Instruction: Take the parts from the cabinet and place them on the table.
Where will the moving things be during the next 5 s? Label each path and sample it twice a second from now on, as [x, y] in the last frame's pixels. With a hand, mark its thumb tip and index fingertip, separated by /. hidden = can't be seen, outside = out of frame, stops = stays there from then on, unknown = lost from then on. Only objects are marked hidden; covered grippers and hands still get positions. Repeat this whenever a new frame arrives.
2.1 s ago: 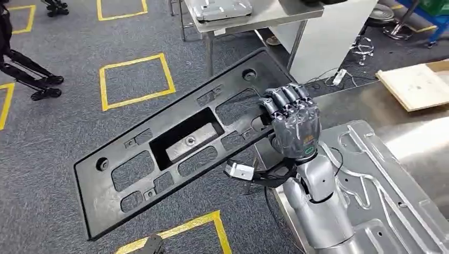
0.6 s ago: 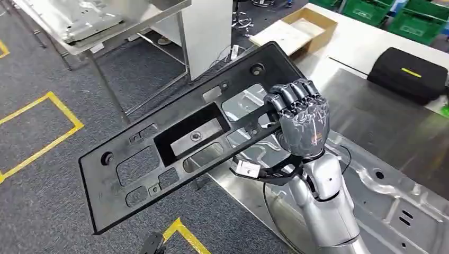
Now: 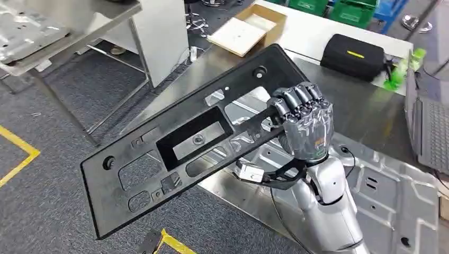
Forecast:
black plastic license plate holder: [196, 136] [197, 135] [198, 137] [203, 136] [201, 133] [210, 124] [217, 123] [222, 129] [229, 126] [248, 119] [256, 135]
right silver robot hand: [276, 120]/[271, 102] [278, 119]/[274, 101] [278, 121]/[275, 103] [282, 121]/[278, 102] [282, 120]/[279, 101] [293, 115]/[288, 98] [298, 114]/[291, 100] [296, 116]/[289, 105] [296, 116]/[290, 107] [304, 121]/[308, 105] [310, 130]/[323, 83]

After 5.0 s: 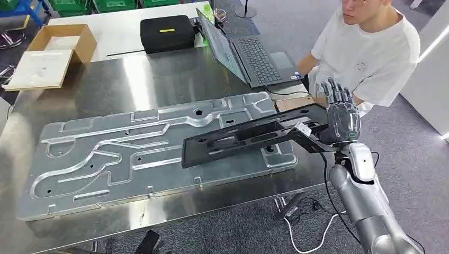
black plastic license plate holder: [256, 135] [257, 135] [254, 135] [255, 137] [246, 133] [251, 134] [249, 134] [281, 142] [317, 156] [354, 170] [379, 190]
right silver robot hand: [310, 130]/[323, 83] [318, 135]/[333, 93] [332, 135]/[348, 116] [342, 129]/[359, 112] [327, 121]/[363, 72] [314, 126]/[354, 68] [278, 145]/[310, 82] [267, 153]/[295, 93] [266, 152]/[292, 88] [265, 151]/[289, 83] [258, 148]/[280, 78]

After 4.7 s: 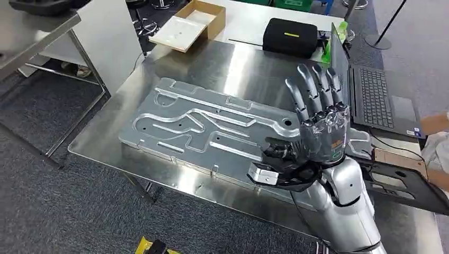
black plastic license plate holder: [368, 176] [387, 199] [405, 221] [405, 231] hidden hidden hidden hidden hidden hidden hidden
right silver robot hand: [265, 150]/[288, 81] [253, 146]/[275, 76] [242, 142]/[263, 71] [238, 145]/[258, 73] [235, 145]/[254, 74] [234, 143]/[253, 73] [231, 143]/[248, 73] [223, 147]/[235, 79] [221, 147]/[232, 80] stops

